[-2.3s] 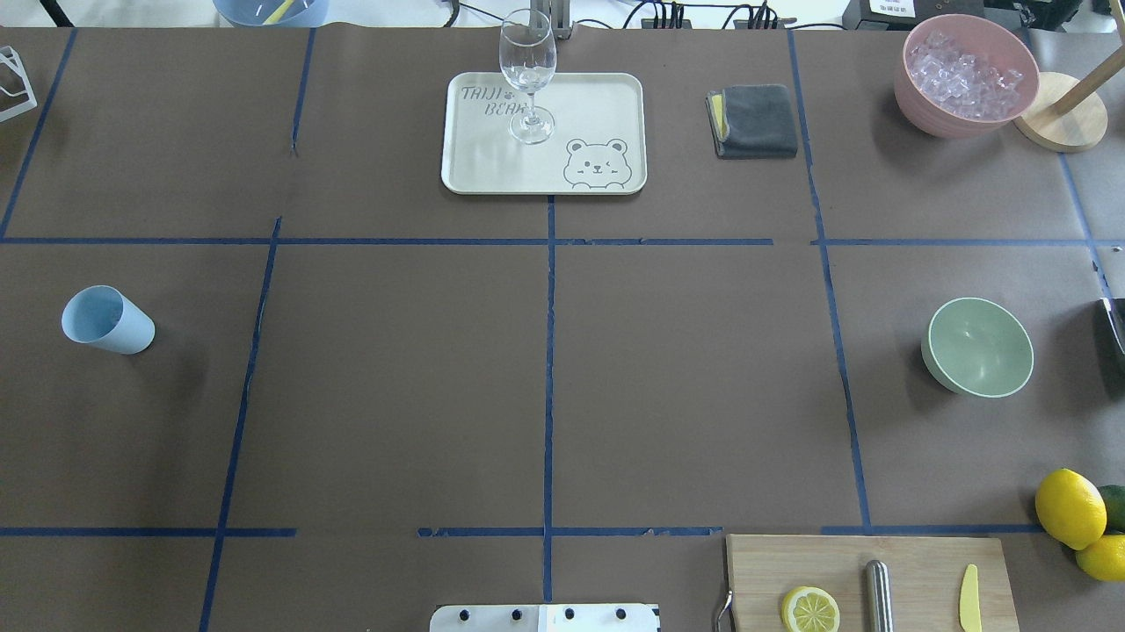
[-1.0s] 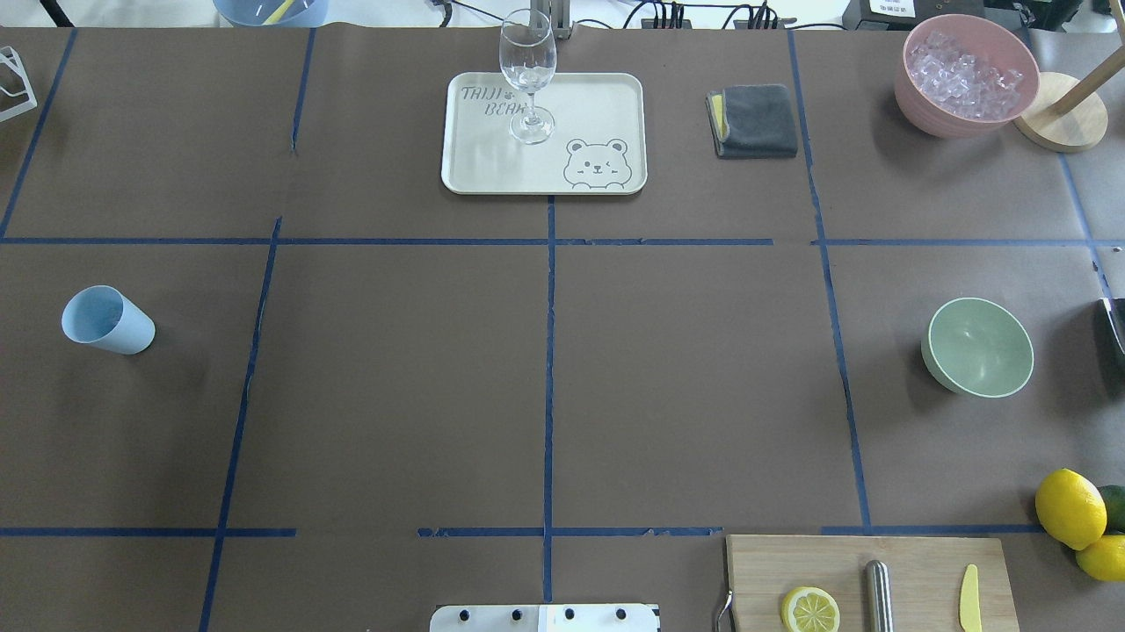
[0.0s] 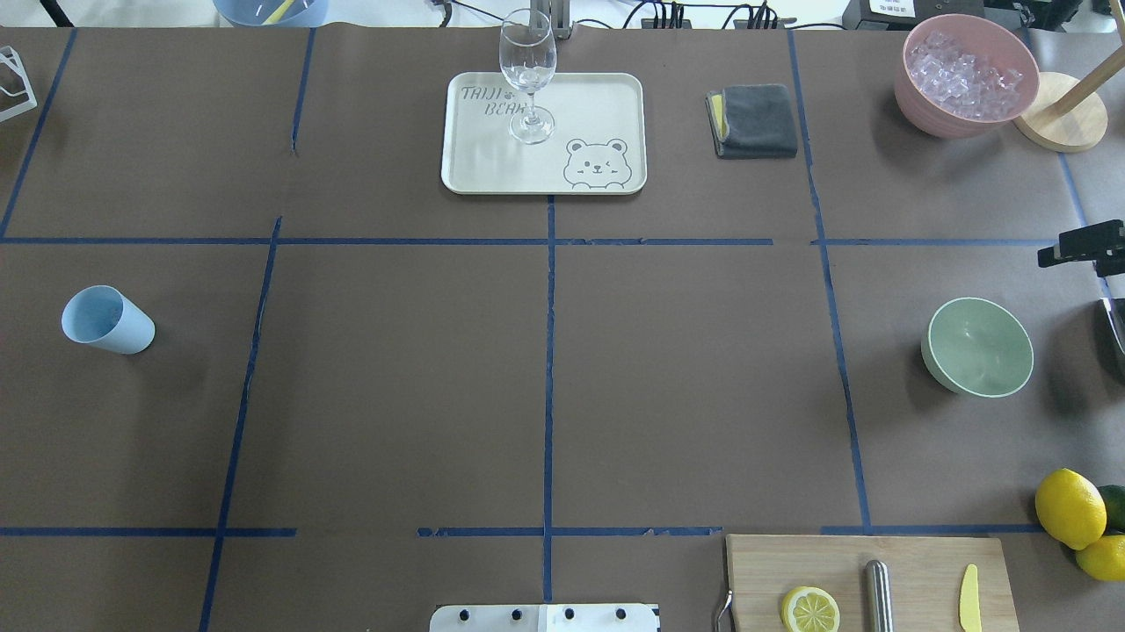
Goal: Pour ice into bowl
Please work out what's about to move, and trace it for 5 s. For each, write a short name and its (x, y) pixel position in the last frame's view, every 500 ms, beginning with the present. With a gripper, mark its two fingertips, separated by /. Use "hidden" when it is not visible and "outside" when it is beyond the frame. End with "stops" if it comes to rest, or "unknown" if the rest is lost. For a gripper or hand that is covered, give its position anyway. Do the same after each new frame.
green bowl: (977, 348) (977, 348) (977, 348) (972, 351) (964, 351) (913, 306) (817, 257) (733, 251) (652, 258) (588, 266) (580, 276)
robot's left gripper: outside outside/(12, 268) outside/(22, 273) outside/(37, 279) outside/(57, 284) (40, 330)/(105, 337) (43, 366)/(111, 371) (27, 345)/(100, 348) (75, 332)/(144, 334) (84, 328)/(153, 329) (98, 322)/(166, 323)
robot's right gripper: (1034, 265)/(1088, 274) (997, 330)/(1054, 335) (988, 351)/(1044, 353) (1002, 357)/(1021, 358) (994, 356)/(998, 356) (945, 320)/(948, 321) (853, 274)/(855, 275) (746, 259)/(749, 261) (670, 273)/(674, 275) (633, 289)/(636, 290) (625, 298)/(629, 299)

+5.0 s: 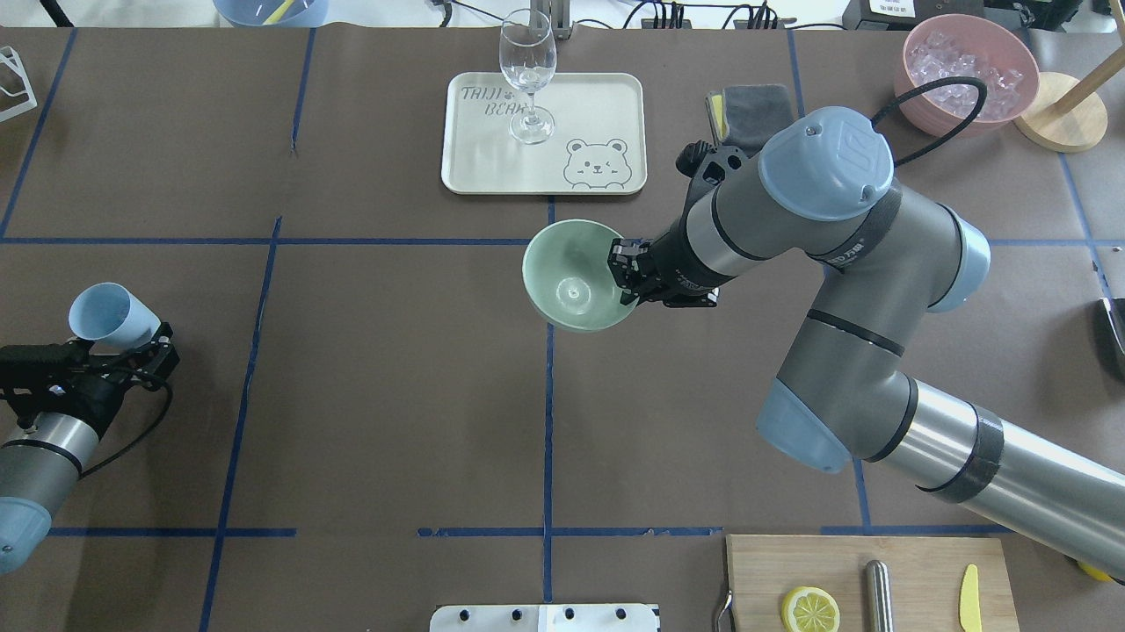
light blue cup: (114, 318) (110, 314) (106, 303) (106, 250) (118, 232) (129, 224) (153, 214) (244, 243) (312, 260) stops
green bowl: (580, 276) (573, 283) (552, 293) (486, 306) (442, 314) (433, 319) stops
pile of ice cubes: hidden hidden hidden hidden hidden hidden hidden (250, 251) (308, 267) hidden hidden
robot's left gripper: (99, 323)/(166, 325) (86, 310)/(154, 310) (95, 297)/(148, 297) (94, 241)/(149, 246) (114, 224)/(170, 233) (122, 214)/(181, 228) (145, 203)/(207, 216) (226, 231)/(286, 246) (281, 240)/(333, 262) (291, 232)/(328, 259) (302, 236)/(325, 264)
robot's right gripper: (625, 298)/(629, 299) (621, 305)/(625, 306) (600, 314)/(603, 315) (533, 324)/(536, 325) (480, 332)/(483, 333) (459, 314)/(488, 324) (464, 253)/(530, 280) (553, 247)/(619, 272) (606, 246)/(673, 269) (626, 249)/(694, 270) (631, 251)/(698, 270)

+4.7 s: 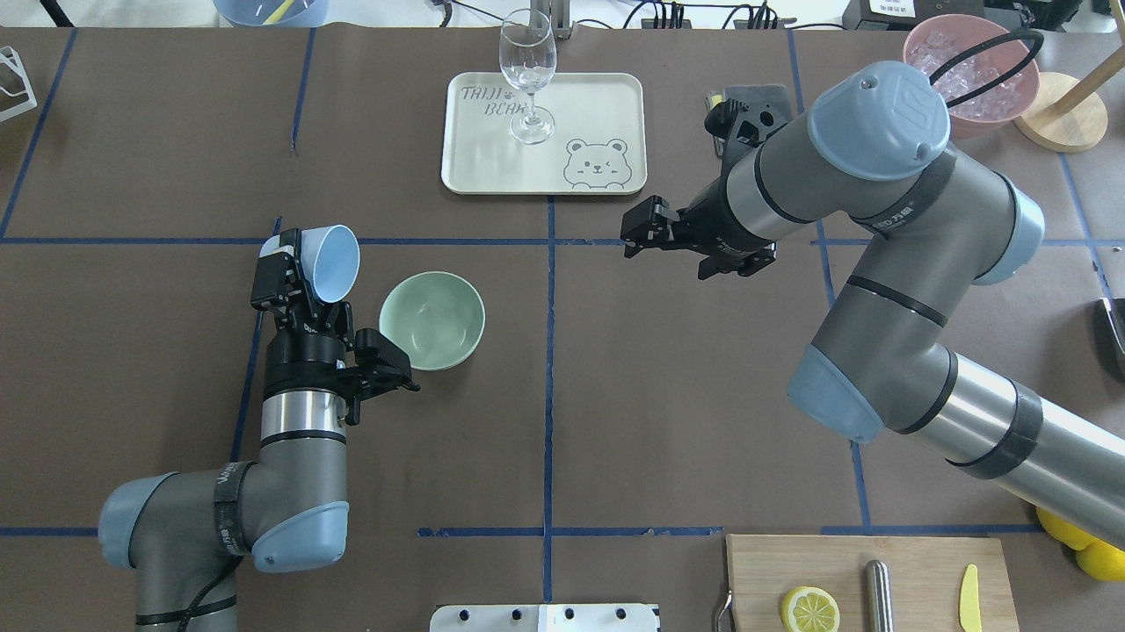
light blue cup: (316, 263) (312, 265) (308, 267) (306, 263) (304, 263) (305, 263) (310, 261) (315, 256) (311, 242) (282, 216) (240, 192)
pile of ice cubes: hidden hidden hidden (362, 285) (434, 327) stops
single ice cube: hidden hidden hidden (371, 270) (451, 276) (432, 212) stops
robot's left gripper: (294, 231)/(326, 259) (304, 236)/(323, 264) (307, 234)/(313, 260) (310, 232)/(307, 256) (310, 231)/(305, 256) (310, 229)/(306, 254) (316, 229)/(312, 260) (325, 229)/(325, 269) (307, 200)/(316, 246) (241, 163)/(263, 212) (173, 138)/(204, 189)
robot's right gripper: (629, 251)/(697, 271) (631, 250)/(698, 270) (630, 250)/(698, 269) (630, 251)/(697, 270) (631, 252)/(698, 271) (629, 252)/(696, 271) (625, 253)/(692, 271) (618, 257)/(686, 276) (593, 262)/(662, 280) (538, 258)/(605, 276) (450, 268)/(518, 285)

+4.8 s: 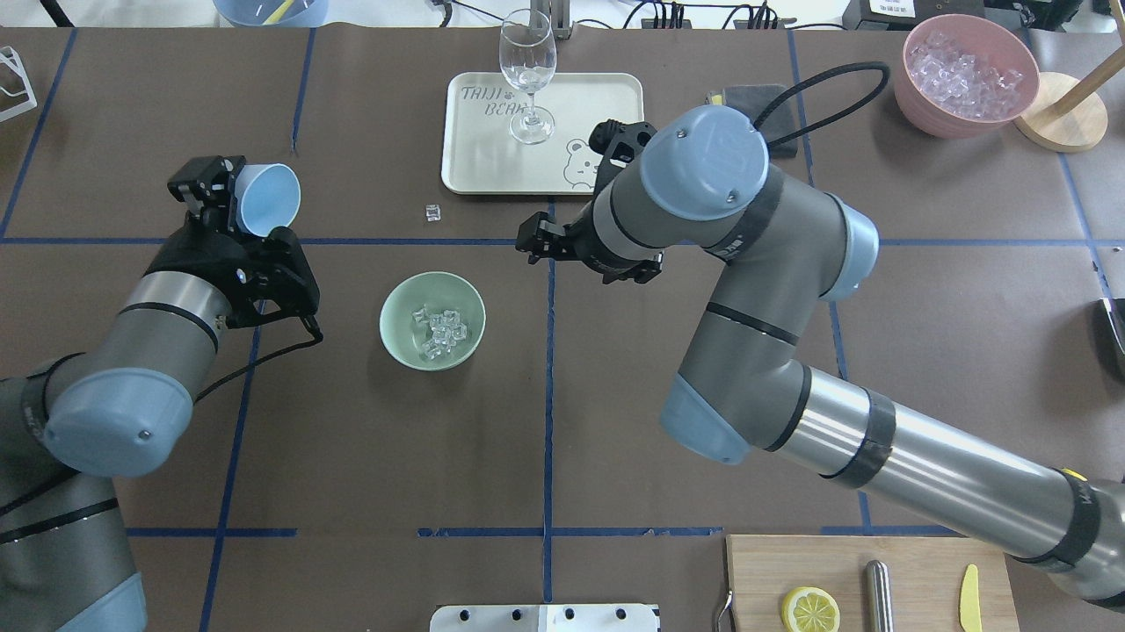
light blue cup: (258, 200) (209, 179) (160, 159) (119, 158) (87, 180) (55, 203) (50, 242) (79, 289) (84, 308) (84, 319) (83, 324)
green bowl: (432, 320) (432, 320) (432, 320) (451, 311) (492, 292) (532, 274) (599, 264) (704, 273) (776, 280) (829, 284) (876, 286)
pile of ice cubes: (439, 332) (439, 332) (439, 332) (456, 324) (494, 306) (531, 287) (592, 278) (692, 287) (762, 293) (814, 297) (859, 300)
robot's left gripper: (196, 143)/(224, 194) (147, 130)/(184, 181) (121, 132)/(165, 180) (110, 138)/(157, 180) (79, 169)/(130, 200) (35, 195)/(86, 212) (50, 239)/(97, 249) (76, 284)/(121, 290) (81, 300)/(127, 307) (62, 313)/(127, 323) (38, 317)/(104, 333)
robot's right gripper: (479, 260)/(547, 279) (434, 292)/(501, 306) (448, 316)/(503, 326) (473, 326)/(487, 328) (477, 305)/(481, 306) (540, 278)/(543, 279) (646, 272)/(649, 273) (750, 278)/(753, 278) (817, 281)/(821, 281) (866, 279)/(869, 279) (921, 274)/(925, 273)

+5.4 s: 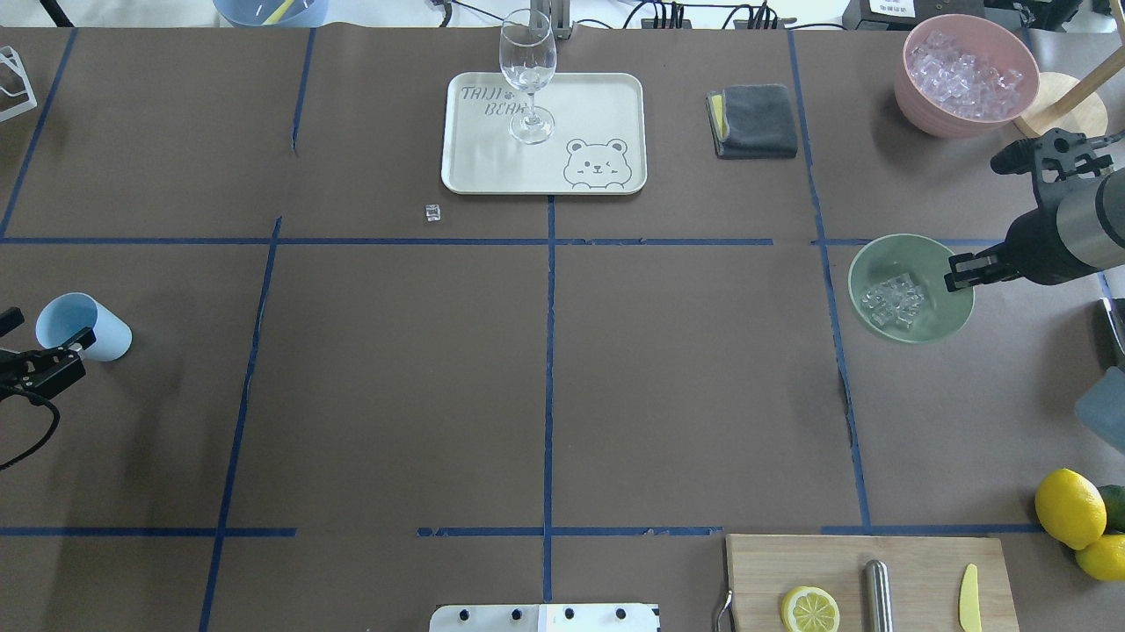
green bowl: (911, 288) (972, 325) (991, 335) stops
pile of ice cubes: (893, 302) (950, 333) (969, 342) stops
robot's left gripper: (24, 311)/(92, 330) (16, 296)/(85, 321) (14, 275)/(85, 302) (27, 261)/(97, 289) (9, 212)/(84, 241) outside/(22, 168) outside outside outside stops
robot's right gripper: (950, 284)/(953, 284) (1008, 319)/(1011, 318) (1024, 327)/(1026, 327) (1018, 328)/(1050, 323) (1100, 309)/outside outside outside outside outside outside outside

